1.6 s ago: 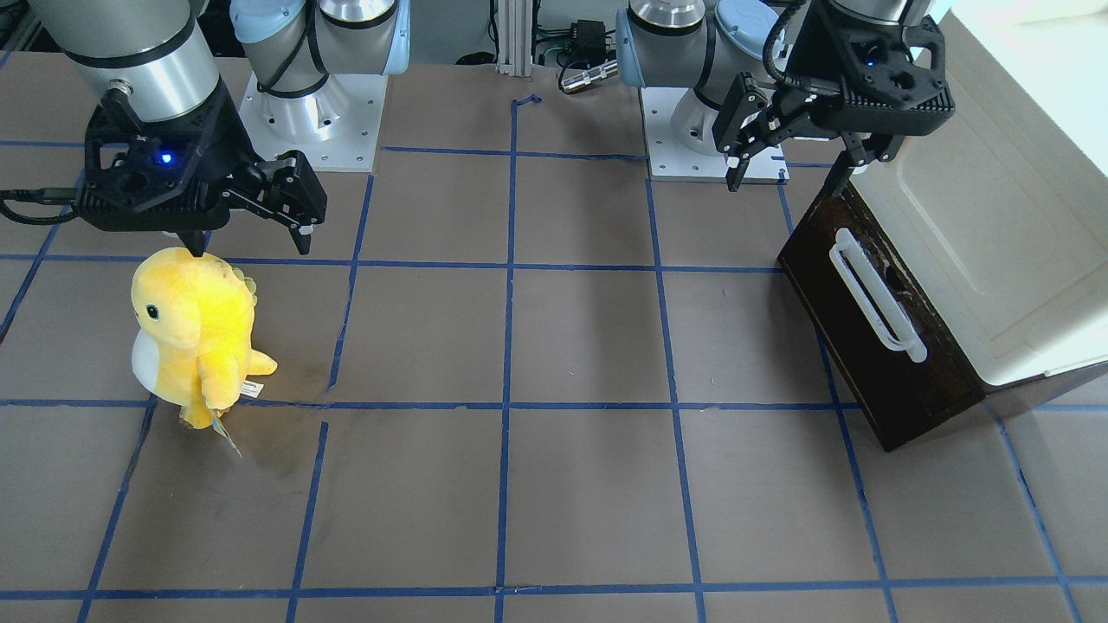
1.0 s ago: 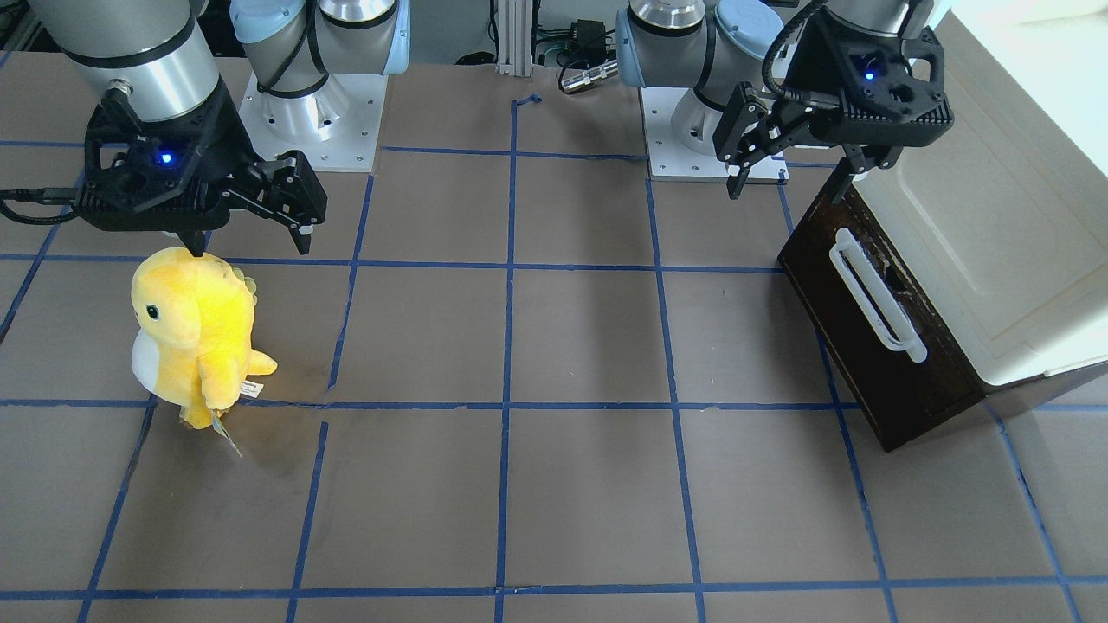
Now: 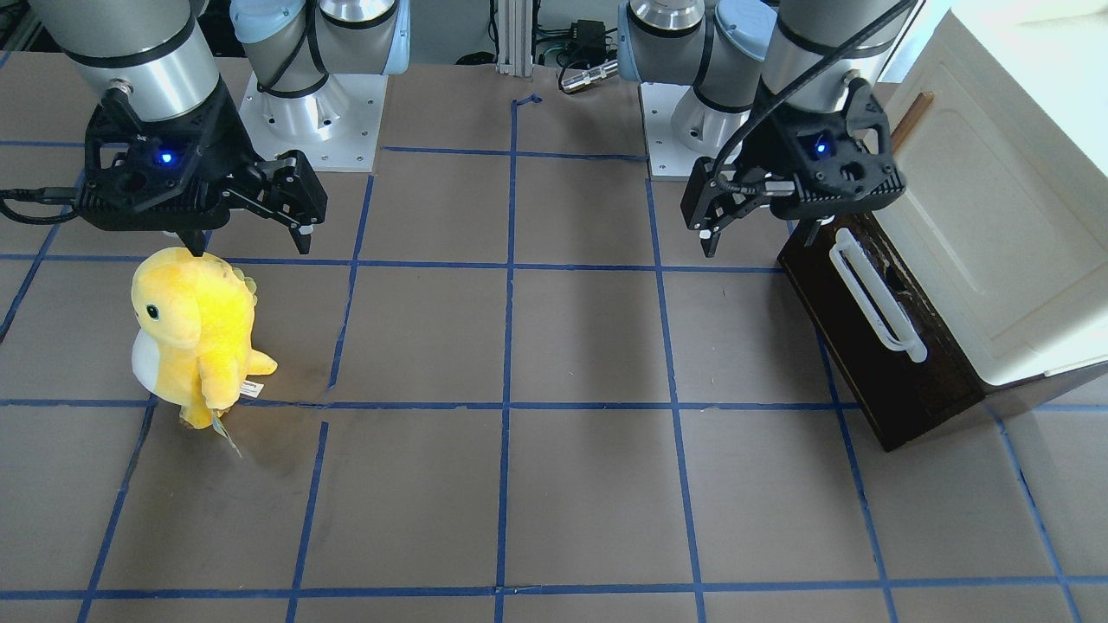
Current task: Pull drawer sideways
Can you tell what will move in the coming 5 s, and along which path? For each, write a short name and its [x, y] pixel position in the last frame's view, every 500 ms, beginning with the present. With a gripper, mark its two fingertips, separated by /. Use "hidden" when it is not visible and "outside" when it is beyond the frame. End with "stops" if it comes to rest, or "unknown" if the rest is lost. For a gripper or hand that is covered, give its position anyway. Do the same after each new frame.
right gripper: [708, 254]/[809, 244] [739, 252]/[815, 255] [769, 250]/[821, 266] [800, 247]/[828, 277] [822, 260]/[846, 286] [844, 273]/[865, 295] [862, 282]/[881, 301] [870, 283]/[887, 301] [875, 284]/[892, 301] stops

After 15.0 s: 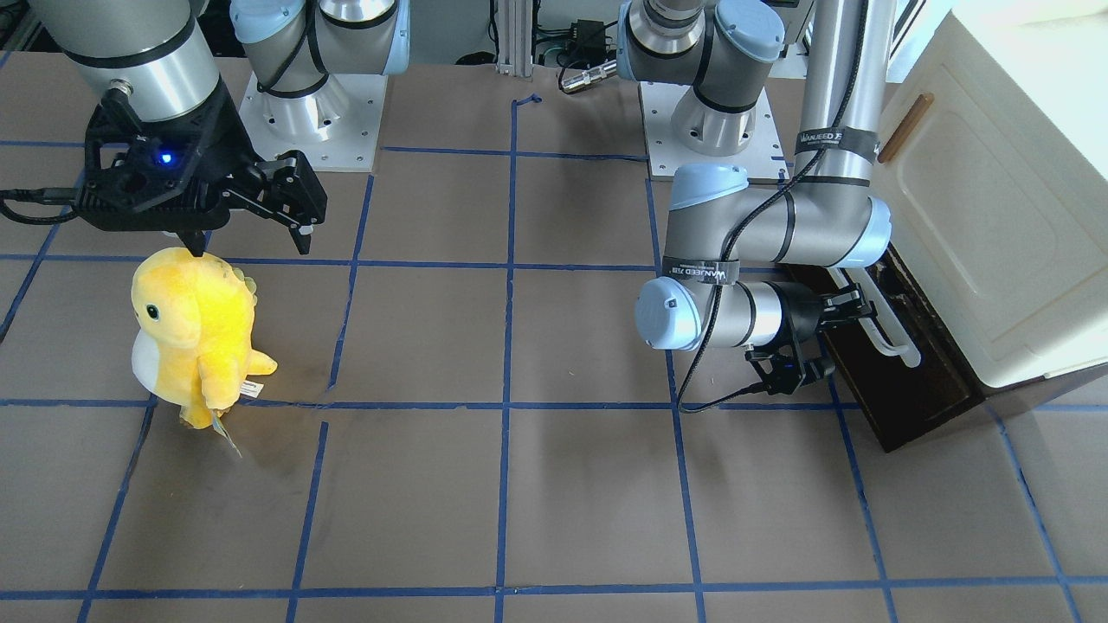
dark brown drawer with white handle: [897, 311] [889, 311] [881, 311] [874, 311] [867, 311] stops
right gripper: [867, 299]/[876, 315] [850, 303]/[858, 318] [832, 306]/[841, 321] [817, 308]/[825, 322] [805, 308]/[813, 322] [803, 307]/[812, 321] [803, 299]/[814, 316] [802, 291]/[816, 310] [792, 273]/[808, 297] [764, 237]/[792, 262] [730, 196]/[809, 205]

